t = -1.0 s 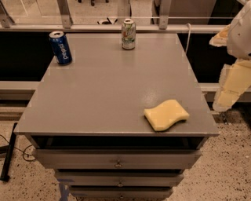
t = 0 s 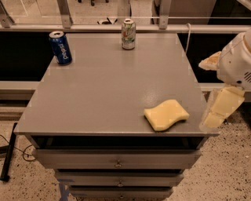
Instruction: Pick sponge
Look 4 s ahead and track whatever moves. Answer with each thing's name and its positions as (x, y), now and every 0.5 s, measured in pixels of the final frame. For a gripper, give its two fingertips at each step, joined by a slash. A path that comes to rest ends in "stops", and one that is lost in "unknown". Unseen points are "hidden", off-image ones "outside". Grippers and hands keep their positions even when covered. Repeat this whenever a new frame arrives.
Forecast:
yellow sponge: (166, 115) (166, 115) (166, 115) (166, 115) (165, 115) (165, 116) (168, 111) (173, 101) (179, 91)
robot gripper: (200, 65)/(204, 128) (188, 77)/(190, 138) (178, 83)/(178, 141) (173, 89)/(172, 139) (168, 97)/(167, 132) (165, 103)/(164, 127) (165, 101)/(165, 116) (167, 95)/(168, 101) (170, 84)/(171, 90)

